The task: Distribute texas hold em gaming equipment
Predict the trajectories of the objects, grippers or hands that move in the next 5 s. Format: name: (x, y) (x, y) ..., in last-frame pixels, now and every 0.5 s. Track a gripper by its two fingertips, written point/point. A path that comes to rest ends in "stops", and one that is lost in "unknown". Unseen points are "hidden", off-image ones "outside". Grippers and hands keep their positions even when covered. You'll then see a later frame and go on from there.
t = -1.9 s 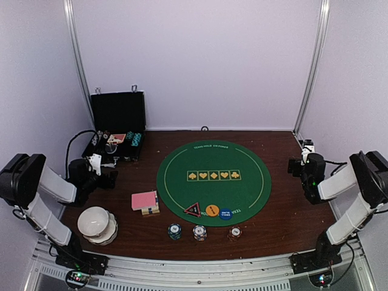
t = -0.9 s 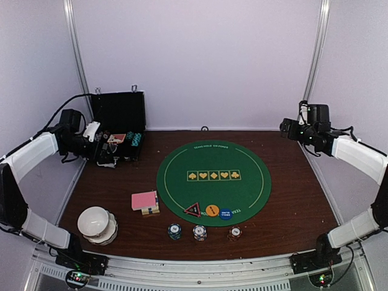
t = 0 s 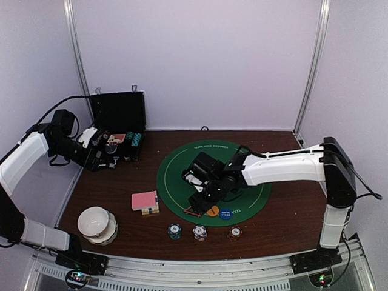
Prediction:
red and black triangular marker: (193, 210) (193, 210) (190, 207) (181, 199) (177, 195) (177, 195) (174, 193) (171, 190) (167, 188) stops
robot's right gripper: (194, 208)/(207, 197) (195, 215)/(206, 205) (193, 213)/(200, 207) (183, 200)/(187, 197) (172, 189)/(175, 187) (173, 190)/(186, 182) (181, 199)/(189, 193) (179, 199)/(185, 195) (171, 192)/(175, 189) (186, 197)/(201, 185) (211, 215)/(225, 203)

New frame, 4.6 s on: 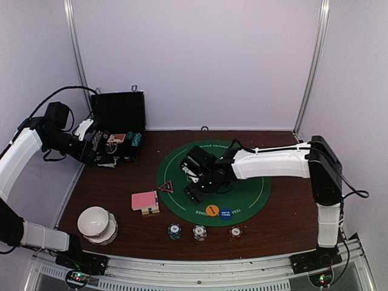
orange round button: (212, 210) hidden hidden hidden (216, 195) hidden hidden hidden hidden hidden (210, 152)
robot's right gripper: (190, 197)/(206, 186) (211, 215)/(225, 204) (210, 215)/(220, 207) (208, 207)/(215, 202) (209, 193)/(218, 188) (215, 200)/(227, 194) (213, 197)/(220, 194) (207, 177)/(213, 176) (208, 156)/(214, 156) (205, 159)/(217, 157) (207, 199)/(218, 193)

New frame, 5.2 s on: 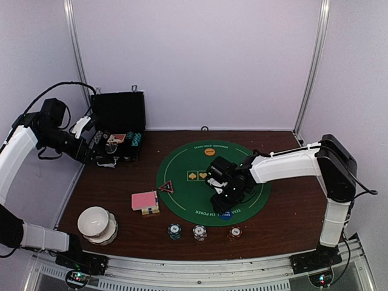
blue small blind button: (226, 214) (226, 214) (235, 213) (239, 212) hidden hidden hidden hidden hidden hidden (239, 212)
robot's right gripper: (215, 211)/(226, 204) (219, 216)/(229, 209) (231, 213)/(241, 206) (227, 211)/(244, 199) (225, 231)/(241, 217) (227, 236)/(239, 224) (230, 236)/(238, 229) (232, 237)/(240, 229) (233, 237)/(241, 229) (229, 228)/(237, 220) (216, 174)/(224, 170)

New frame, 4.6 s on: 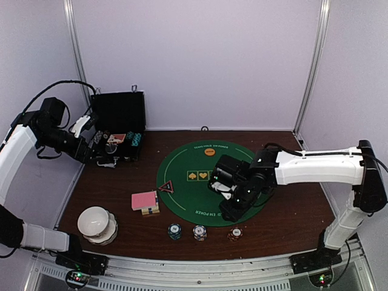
robot's right gripper: (226, 218)/(234, 211) (215, 165)/(223, 162) (219, 158)/(226, 156) (215, 160)/(230, 157) (214, 163)/(232, 155) (227, 229)/(246, 214) (227, 239)/(243, 226) (227, 239)/(240, 229) (230, 237)/(238, 231) (223, 224)/(230, 217) (187, 199)/(195, 194)

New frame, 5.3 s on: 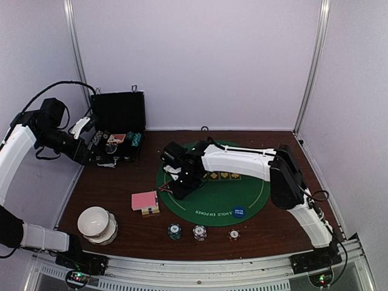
red and black poker chips: (234, 235) (234, 235) (234, 235) (234, 235) (234, 235) (234, 235) (235, 234) (237, 232) (245, 214) (251, 203) (252, 205)
robot's right gripper: (178, 196)/(185, 191) (177, 198)/(188, 191) (180, 192)/(193, 183) (229, 219)/(247, 206) (225, 236)/(242, 224) (224, 237)/(238, 227) (227, 237)/(237, 230) (229, 235)/(237, 229) (235, 216)/(243, 211) (245, 202)/(253, 198) (244, 205)/(259, 199)

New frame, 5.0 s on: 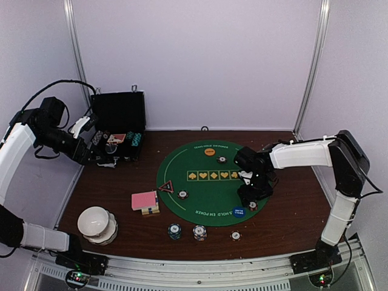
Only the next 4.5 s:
blue and white poker chips: (199, 231) (199, 231) (199, 231) hidden hidden hidden hidden hidden hidden (232, 156)
robot's right gripper: (244, 205)/(259, 199) (217, 201)/(235, 189) (196, 237)/(212, 217) (193, 238)/(206, 221) (194, 238)/(204, 223) (194, 237)/(202, 225) (194, 236)/(201, 226) (195, 236)/(201, 227) (196, 218)/(203, 211) (223, 163)/(231, 159)

